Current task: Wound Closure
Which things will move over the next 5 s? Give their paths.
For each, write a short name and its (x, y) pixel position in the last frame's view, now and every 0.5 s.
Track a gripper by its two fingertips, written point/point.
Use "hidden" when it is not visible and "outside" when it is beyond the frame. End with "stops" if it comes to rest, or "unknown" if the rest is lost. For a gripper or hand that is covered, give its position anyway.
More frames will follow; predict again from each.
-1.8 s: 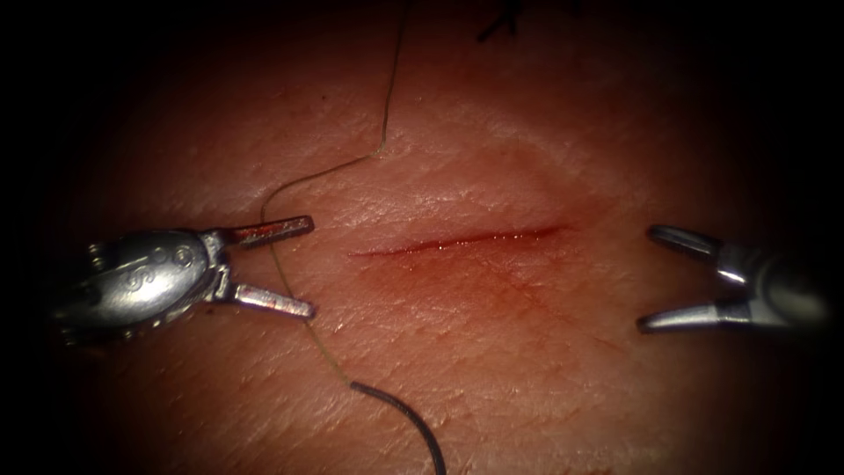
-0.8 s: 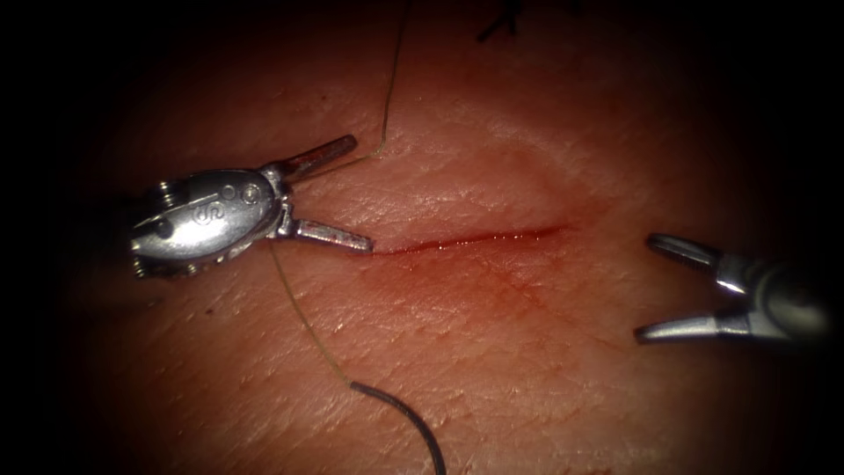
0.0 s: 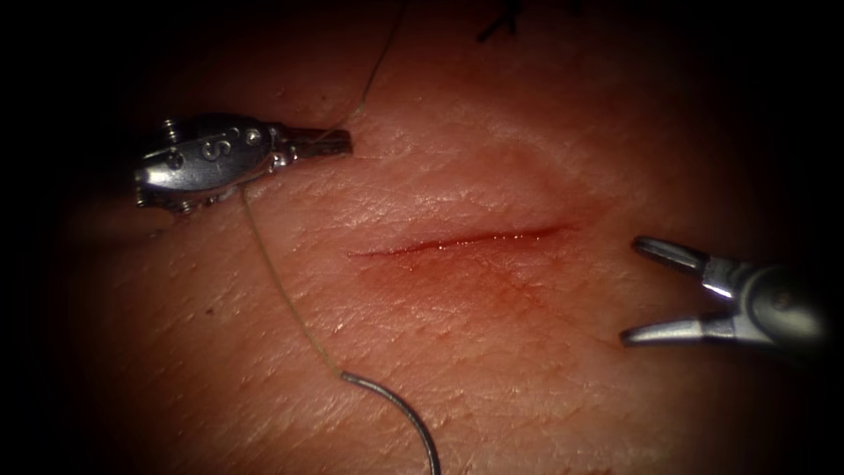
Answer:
curved suture needle: (421, 437) (433, 363) (429, 312) (426, 270) (426, 270) (426, 270) (426, 270) (427, 266) (431, 242) (436, 218) (439, 210)
thin suture thread: (281, 161) (338, 132) (336, 117) (335, 104) (335, 104) (335, 104) (335, 104) (342, 99) (375, 76) (407, 52) (427, 44)
left gripper: (350, 136)/(351, 148) (438, 38)/(439, 49) (411, 17)/(425, 41) (376, 14)/(403, 62) (311, 84)/(355, 196) (332, 163)/(382, 277) (372, 236)/(423, 338) (394, 265)/(437, 357) (397, 259)/(425, 322) (400, 252)/(413, 287) (398, 249)/(406, 273)
right gripper: (634, 243)/(622, 338) (628, 243)/(615, 338) (624, 246)/(611, 340) (620, 248)/(606, 342) (613, 250)/(599, 343) (610, 252)/(596, 344) (608, 254)/(594, 345) (601, 252)/(586, 343) (573, 237)/(551, 327) (545, 222)/(515, 312) (516, 200)/(483, 287)

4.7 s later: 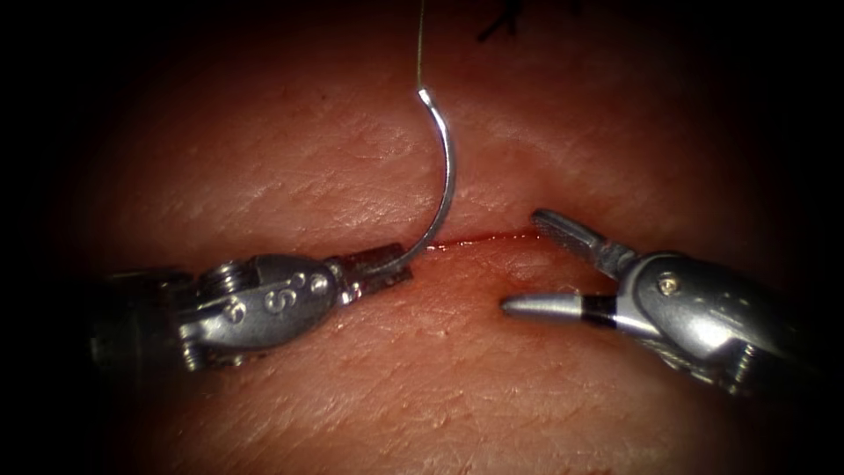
curved suture needle: (438, 208) (439, 211) (441, 214) (444, 215) (438, 213) (438, 223) (426, 230) (411, 236) stops
thin suture thread: (421, 42) (431, 46) (441, 49) (451, 52) (451, 58) (502, 69) (561, 155) (620, 259) (630, 323) (605, 208) (517, 59)
left gripper: (401, 249)/(409, 273) (397, 249)/(404, 274) (393, 248)/(400, 274) (392, 247)/(399, 274) (393, 238)/(400, 266) (384, 228)/(401, 346) (394, 210)/(409, 332) (410, 190)/(418, 289) (425, 236)/(425, 260) (429, 239)/(430, 261) (434, 232)/(438, 252)
right gripper: (534, 216)/(501, 306) (504, 188)/(471, 274) (474, 161)/(440, 242) (448, 142)/(416, 221) (430, 168)/(414, 207) (444, 175)/(434, 202) (434, 184)/(430, 214) (415, 194)/(418, 228) (409, 216)/(411, 249) (410, 191)/(414, 296) (439, 174)/(410, 281)

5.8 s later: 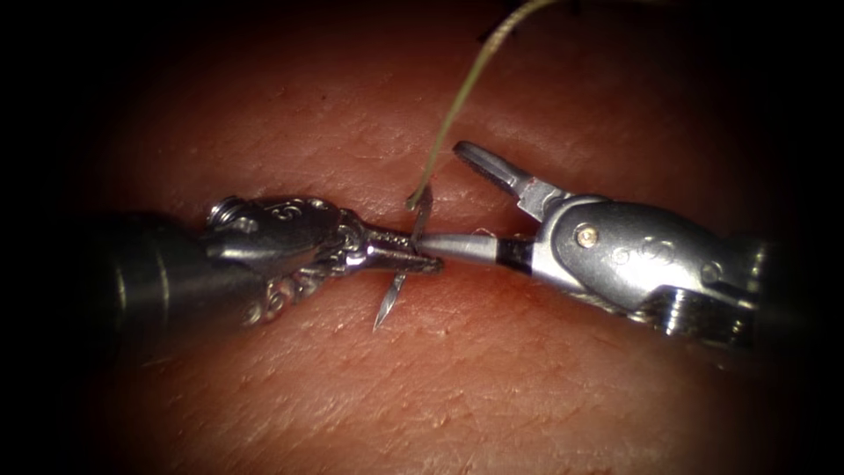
curved suture needle: (409, 252) (416, 252) (421, 250) (445, 247) (494, 246) (541, 239) (514, 190) (477, 160) (456, 166) (435, 172) (430, 182)
thin suture thread: (489, 49) (493, 64) (512, 65) (558, 85) (624, 125) (674, 148) (653, 169) (633, 211) (612, 257) (591, 303) (597, 314)
left gripper: (435, 249)/(440, 267) (445, 251)/(449, 268) (448, 250)/(452, 268) (423, 201)/(445, 283) (392, 167)/(420, 307) (374, 191)/(388, 322) (398, 236)/(406, 306) (422, 274)/(425, 301) (421, 285)/(422, 305) (419, 296)/(419, 310) (414, 296)/(414, 309)
right gripper: (456, 148)/(418, 243) (429, 149)/(401, 217) (408, 161)/(390, 205) (425, 168)/(413, 202) (473, 170)/(464, 205) (518, 165)/(512, 201) (489, 129)/(484, 164) (452, 111)/(448, 142) (429, 119)/(425, 150) (406, 127)/(402, 157) (401, 136)/(397, 165)

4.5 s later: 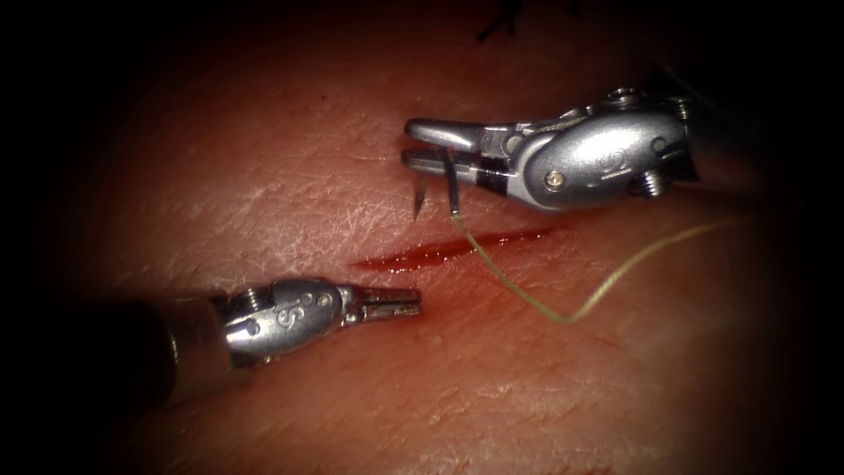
curved suture needle: (435, 172) (430, 182) (429, 199) (426, 230) (422, 260) (424, 279) (431, 279) (438, 272) (439, 251) (439, 235) (441, 219)
thin suture thread: (591, 303) (597, 314) (624, 311) (614, 321) (605, 330) (609, 330) (636, 319) (652, 324) (682, 347) (677, 360) (641, 342)
left gripper: (419, 296)/(419, 310) (414, 296)/(414, 309) (410, 293)/(410, 306) (407, 290)/(408, 304) (403, 287)/(405, 302) (400, 285)/(403, 301) (399, 286)/(400, 301) (401, 287)/(403, 302) (407, 287)/(407, 301) stops
right gripper: (406, 127)/(402, 157) (401, 136)/(397, 165) (397, 154)/(396, 181) (393, 194)/(392, 218) (390, 235)/(389, 256) (391, 260)/(390, 279) (399, 263)/(398, 281) (405, 248)/(404, 268) (405, 218)/(404, 240) (404, 198)/(402, 223) (407, 179)/(405, 205)

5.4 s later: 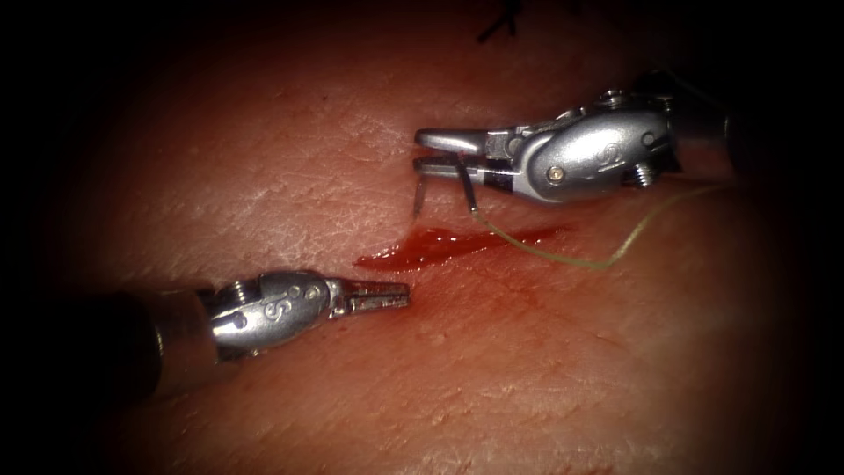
curved suture needle: (443, 181) (423, 194) (421, 195) (415, 193) (411, 191) (406, 193) (410, 211) (418, 246) stops
thin suture thread: (611, 264) (605, 166) (580, 115) (526, 63) (439, 69) (403, 59) (393, 59) (385, 79) (380, 82) (390, 76) (399, 75)
right gripper: (417, 137)/(414, 165) (394, 155)/(391, 181) (389, 152)/(387, 179) (382, 141)/(381, 168) (377, 129)/(376, 156) (364, 130)/(362, 153) (365, 147)/(364, 167) (375, 198)/(375, 223) (378, 178)/(382, 231) (372, 166)/(373, 200) (369, 165)/(367, 183)

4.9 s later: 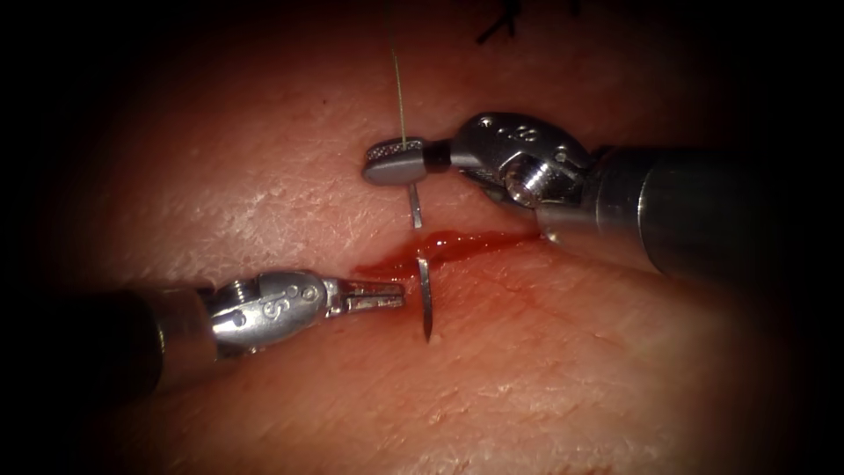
curved suture needle: (419, 243) (424, 270) (420, 271) (418, 271) (423, 301) (430, 285) (432, 258) (434, 262) (447, 268) (462, 272) (459, 273)
thin suture thread: (397, 71) (405, 88) (415, 91) (421, 95) (405, 90) (397, 97) (402, 122) (407, 142) (415, 156) stops
left gripper: (404, 289)/(404, 302) (406, 294)/(407, 316) (423, 300)/(426, 354) (439, 297)/(442, 342) (446, 329)/(449, 354) (456, 310)/(459, 339) (461, 284)/(463, 315) (461, 291)/(463, 321) (473, 302)/(474, 330) (488, 311)/(488, 338) (485, 310)/(485, 336)
right gripper: (367, 156)/(365, 174) (399, 182)/(398, 207) (482, 169)/(485, 216) (499, 200)/(503, 251) (508, 212)/(514, 267) (516, 229)/(521, 286) (523, 228)/(530, 282) (531, 209)/(540, 260) (513, 200)/(523, 241) (463, 209)/(472, 243) (438, 220)/(447, 256)

